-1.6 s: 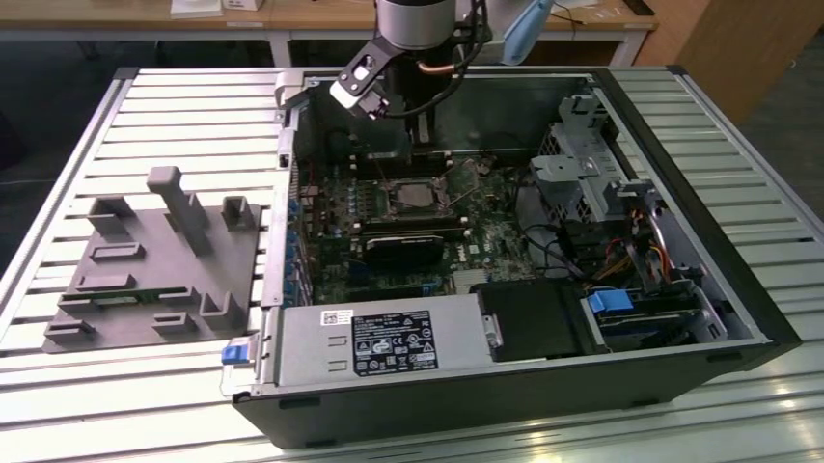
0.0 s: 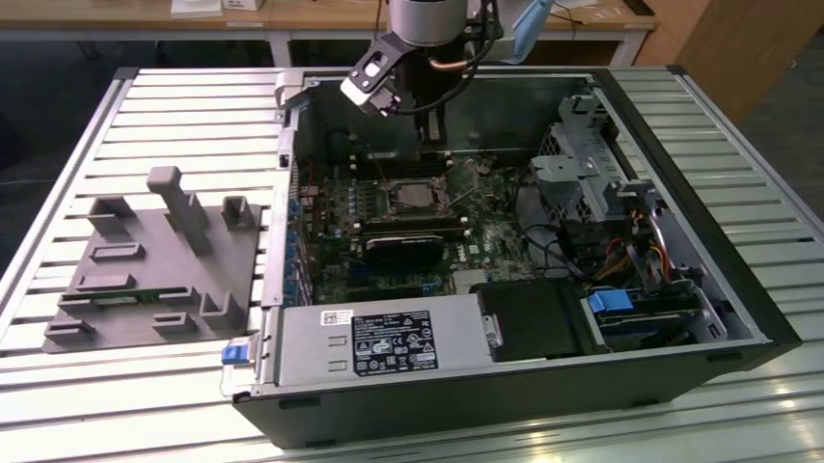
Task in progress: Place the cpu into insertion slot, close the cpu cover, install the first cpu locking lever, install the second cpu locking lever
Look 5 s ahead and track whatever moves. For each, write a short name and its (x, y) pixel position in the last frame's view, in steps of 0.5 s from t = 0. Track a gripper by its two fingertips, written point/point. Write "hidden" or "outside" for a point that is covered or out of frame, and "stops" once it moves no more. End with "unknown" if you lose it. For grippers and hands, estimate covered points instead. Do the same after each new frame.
gripper: (428, 169)/(428, 168) (438, 168)/(438, 168) (448, 167)/(448, 167) (458, 167)/(458, 167) (468, 166)/(467, 166) (477, 166)/(477, 166) (484, 166)/(484, 165) (487, 166)/(487, 166) (489, 168)/(489, 168) stops

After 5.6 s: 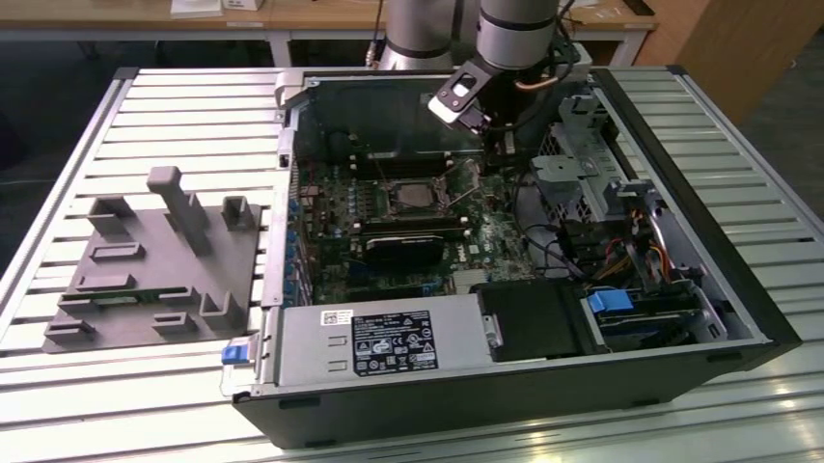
metal cpu locking lever: (461, 195) (461, 195) (461, 195) (461, 195) (461, 195) (461, 195) (456, 194) (449, 192) (444, 192) stops
gripper: (487, 178)/(487, 178) (487, 180)/(487, 180) (487, 180)/(487, 180) (484, 180)/(484, 180) (483, 180)/(483, 180) (482, 181)/(482, 180) (474, 181)/(474, 181) (465, 182)/(465, 181) (455, 182)/(455, 182) stops

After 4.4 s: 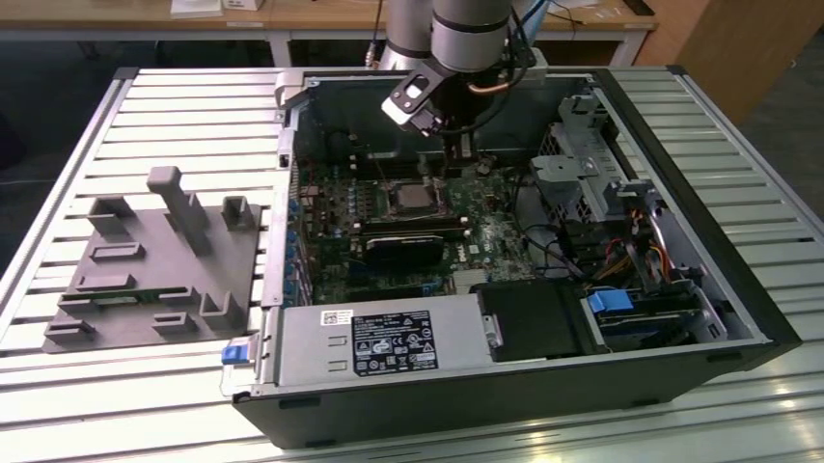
metal cpu locking lever: (440, 192) (439, 192) (438, 193) (437, 193) (434, 193) (432, 194) (429, 195) stops
gripper: (451, 182)/(451, 182) (451, 182)/(451, 182) (448, 183)/(448, 182) (444, 184)/(444, 184) (440, 185)/(440, 185) (435, 187)/(435, 186) (429, 188)/(429, 188) (426, 191)/(426, 191) (419, 196)/(419, 195) stops

